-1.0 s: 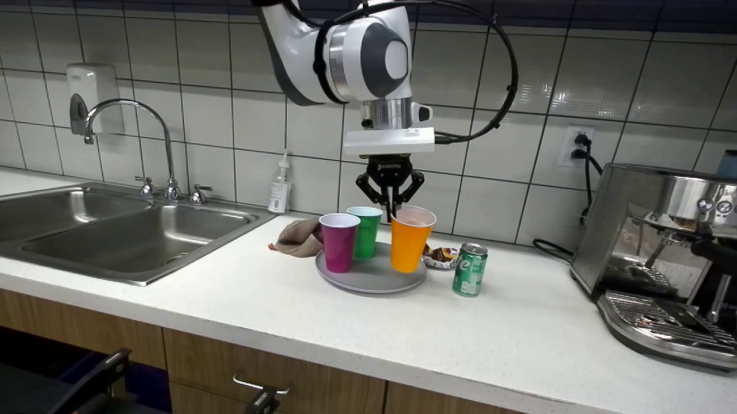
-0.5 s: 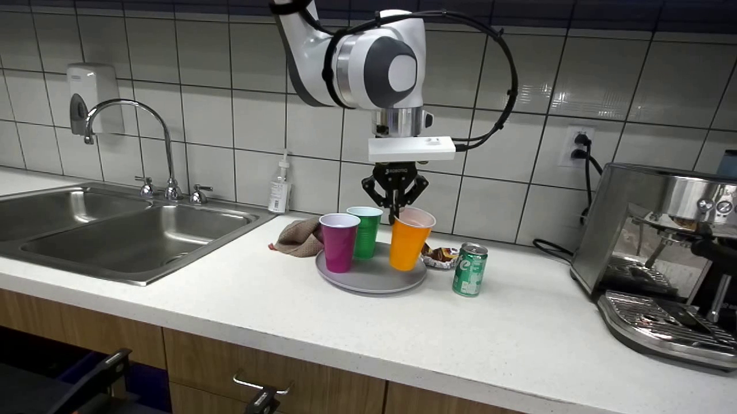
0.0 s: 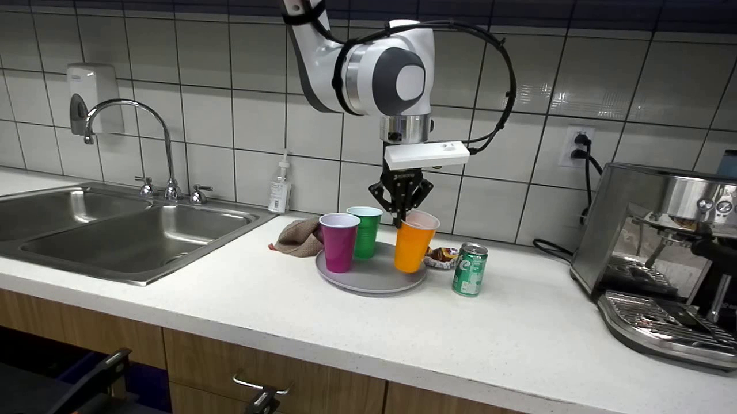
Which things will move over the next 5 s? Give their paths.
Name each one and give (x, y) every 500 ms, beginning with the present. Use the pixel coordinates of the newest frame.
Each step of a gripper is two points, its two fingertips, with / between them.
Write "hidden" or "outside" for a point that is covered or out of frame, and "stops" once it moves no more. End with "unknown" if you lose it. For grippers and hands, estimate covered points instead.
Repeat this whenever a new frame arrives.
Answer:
orange plastic cup: (415, 240) (409, 246) (405, 248) stops
gripper: (400, 227)/(398, 227) (396, 232)/(394, 233) (393, 235)/(391, 236) (400, 233)/(384, 238) (409, 224)/(375, 233) (410, 215)/(373, 221) (405, 208)/(365, 210) (397, 201)/(353, 200) (389, 200)/(341, 195) (375, 200)/(324, 194) (372, 202)/(320, 195)

